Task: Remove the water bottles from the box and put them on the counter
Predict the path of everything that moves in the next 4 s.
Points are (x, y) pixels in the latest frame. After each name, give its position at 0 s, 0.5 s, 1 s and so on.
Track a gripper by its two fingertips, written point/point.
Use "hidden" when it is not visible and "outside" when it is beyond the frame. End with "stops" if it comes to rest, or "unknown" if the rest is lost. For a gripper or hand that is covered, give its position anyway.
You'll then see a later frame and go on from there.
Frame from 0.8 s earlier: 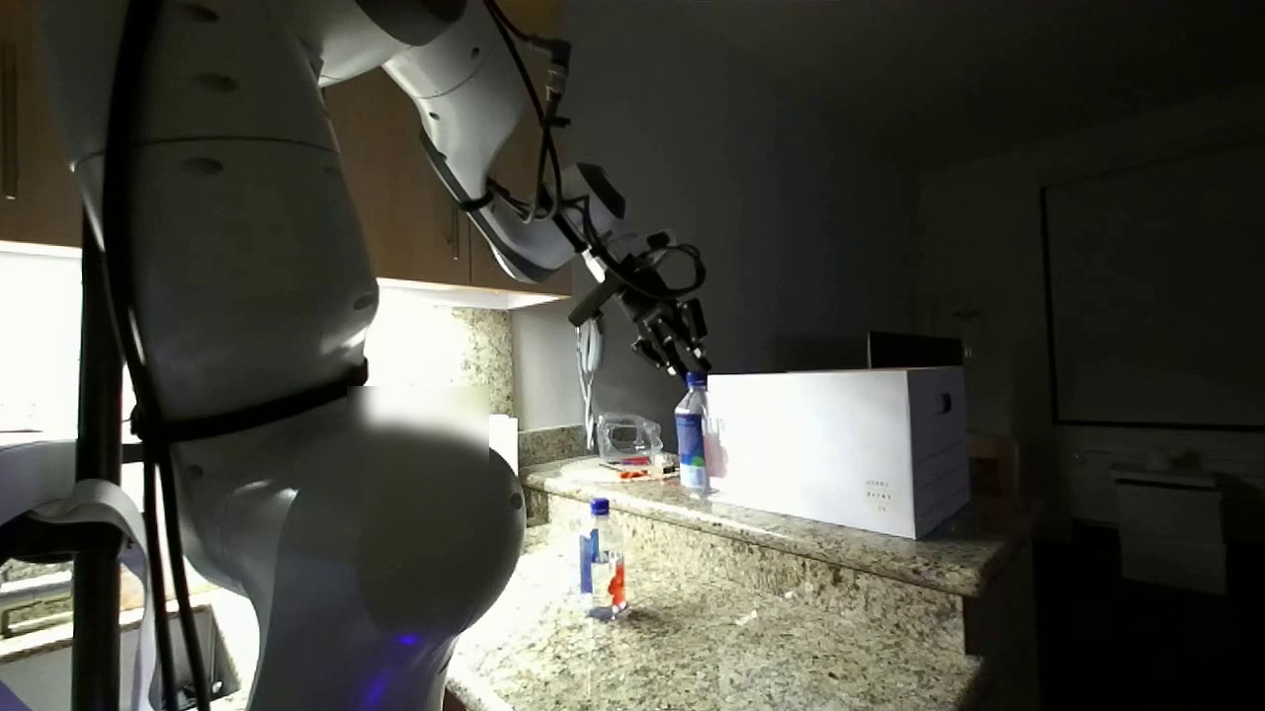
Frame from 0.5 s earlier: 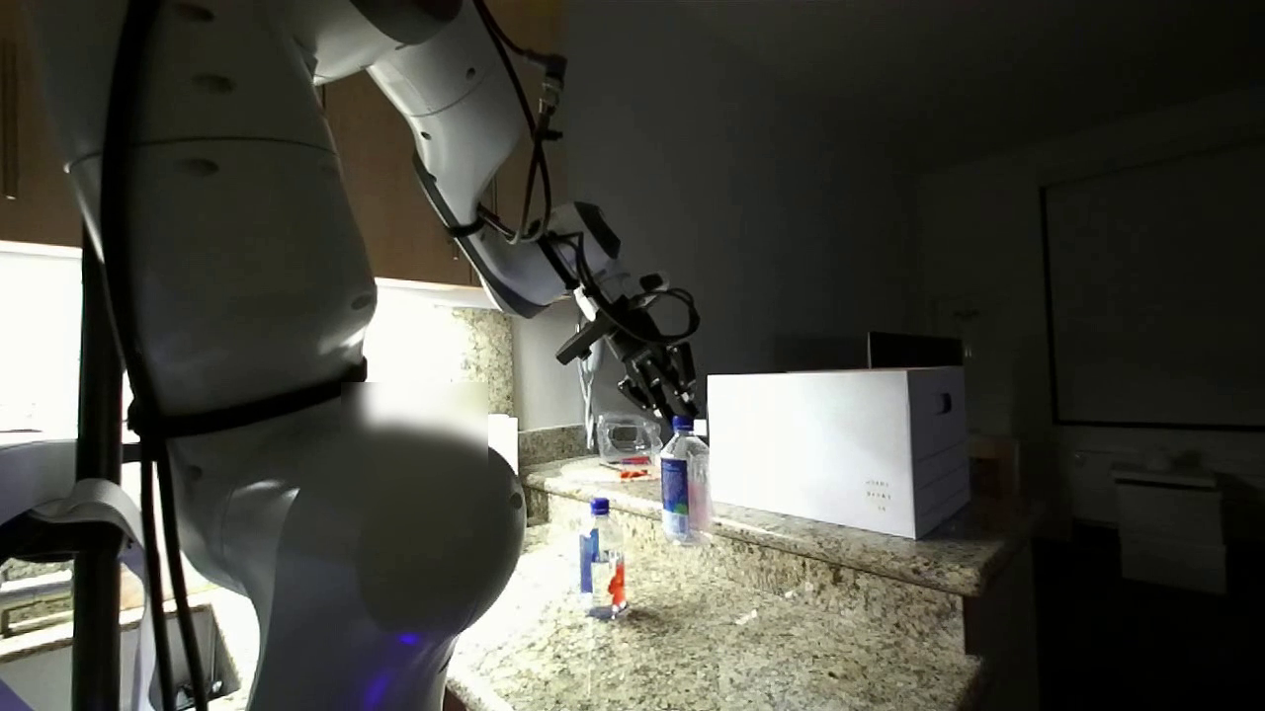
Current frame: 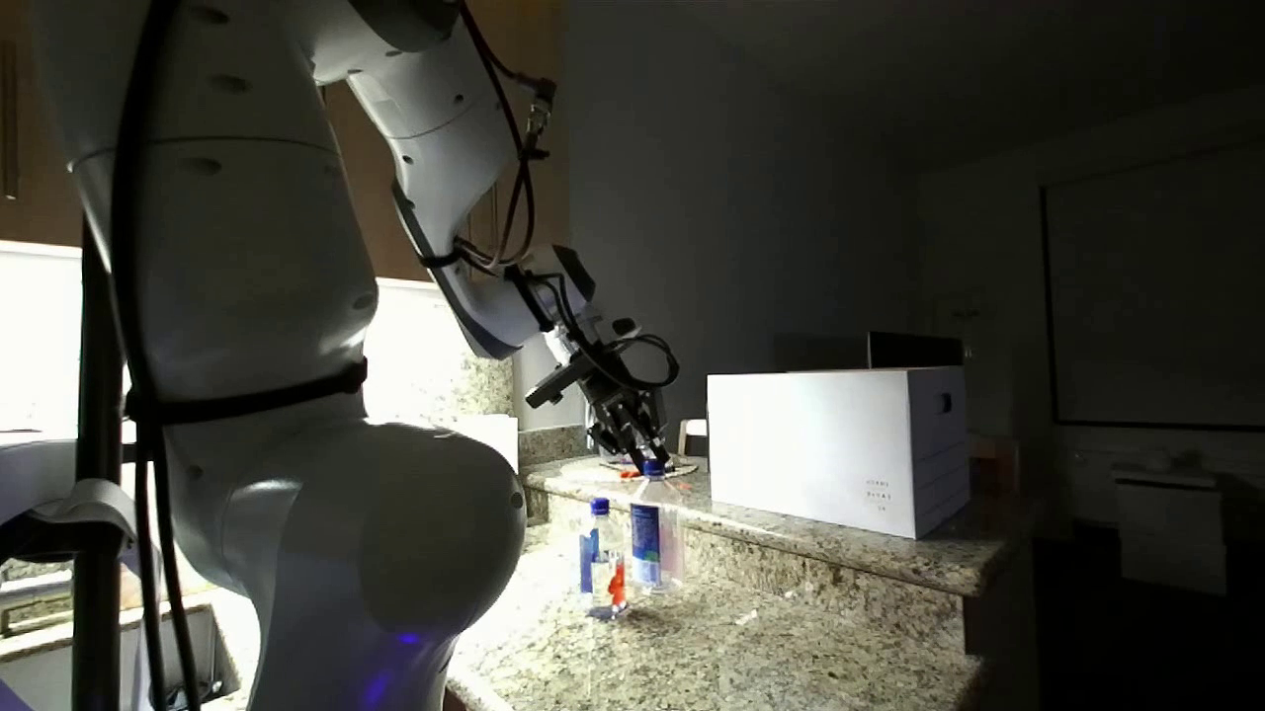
clear water bottle with blue cap: (656, 529) (649, 533) (643, 554) (639, 572) (640, 576) (653, 580) stops
black robot gripper: (644, 470)/(664, 458) (630, 474)/(647, 462) (624, 495)/(644, 483) (623, 511)/(642, 499) (624, 515)/(644, 503) (618, 514)/(646, 502) (609, 510)/(646, 494) (621, 483)/(658, 467) (650, 403)/(690, 389)

